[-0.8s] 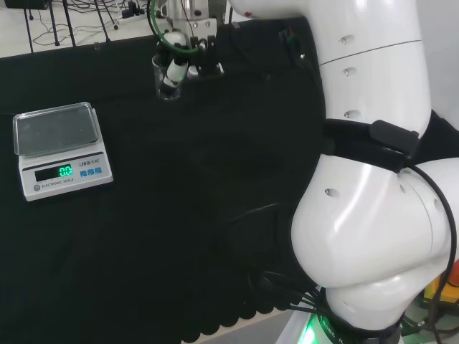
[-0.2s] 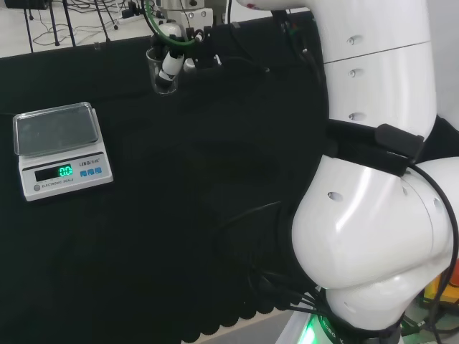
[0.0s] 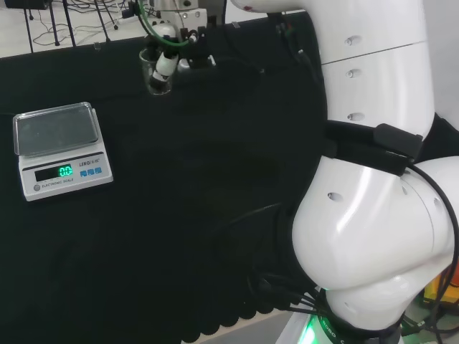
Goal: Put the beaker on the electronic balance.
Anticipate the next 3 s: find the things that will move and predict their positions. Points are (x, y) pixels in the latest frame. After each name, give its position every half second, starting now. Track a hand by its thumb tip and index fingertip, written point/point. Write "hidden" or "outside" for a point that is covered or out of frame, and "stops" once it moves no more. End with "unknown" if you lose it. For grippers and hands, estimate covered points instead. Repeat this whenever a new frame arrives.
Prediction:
clear glass beaker: (156, 72) (119, 80) (81, 91) (67, 109) (55, 123) (53, 123) (58, 120)
five-fingered robot hand: (155, 85)/(150, 57) (120, 93)/(111, 63) (83, 106)/(73, 73) (69, 121)/(58, 91) (57, 133)/(45, 105) (60, 139)/(43, 105) (45, 117)/(25, 71)

